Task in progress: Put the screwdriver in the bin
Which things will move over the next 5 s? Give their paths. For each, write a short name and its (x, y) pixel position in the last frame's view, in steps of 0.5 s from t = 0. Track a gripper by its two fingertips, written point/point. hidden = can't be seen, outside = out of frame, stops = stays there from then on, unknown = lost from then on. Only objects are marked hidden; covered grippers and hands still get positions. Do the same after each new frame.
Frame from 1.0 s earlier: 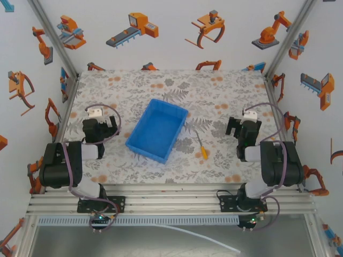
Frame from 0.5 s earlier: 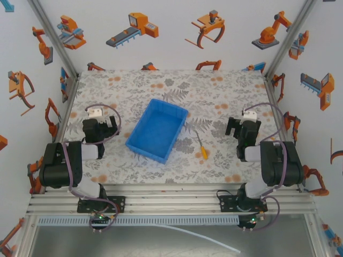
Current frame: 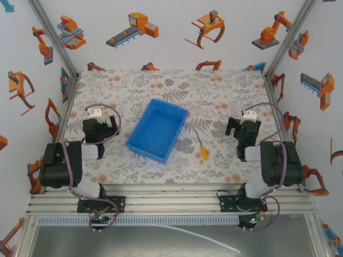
screwdriver with orange handle: (202, 147) (202, 147) (202, 147) (202, 147) (202, 147) (202, 147) hidden hidden hidden hidden (196, 127)
left gripper: (90, 121)/(112, 117) (90, 121)/(112, 117) (86, 111)/(109, 107) (85, 106)/(110, 103) (86, 108)/(111, 107) (88, 112)/(112, 111) stops
right gripper: (231, 118)/(259, 122) (231, 118)/(259, 122) (239, 106)/(269, 114) (232, 109)/(261, 119) (216, 123)/(243, 130) (201, 136)/(224, 138) (199, 141)/(216, 141) (200, 144)/(211, 143) (200, 147)/(206, 146) (202, 135)/(207, 134) (194, 129)/(200, 128)

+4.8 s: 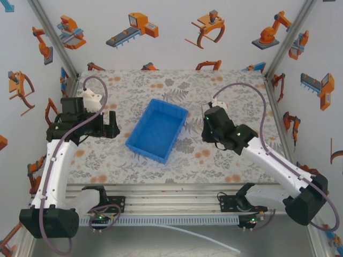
screwdriver with orange handle: (205, 125) (184, 129) (162, 134) (153, 135) stops
left gripper: (87, 112)/(113, 111) (87, 111)/(112, 111) (86, 111)/(112, 110) (87, 111)/(112, 110) (88, 111)/(113, 111) (88, 111)/(113, 110) (88, 112)/(113, 111) (89, 115)/(113, 114) (87, 119)/(110, 115) (86, 122)/(107, 116) (85, 121)/(109, 115)
right gripper: (203, 127)/(208, 126) (181, 131)/(187, 130) (160, 135)/(165, 133) (150, 136)/(156, 134) (147, 135)/(158, 132) (149, 121)/(168, 116) (165, 105)/(191, 99) (209, 108)/(241, 109) (220, 112)/(250, 115) (230, 117)/(259, 120) (232, 118)/(261, 122)

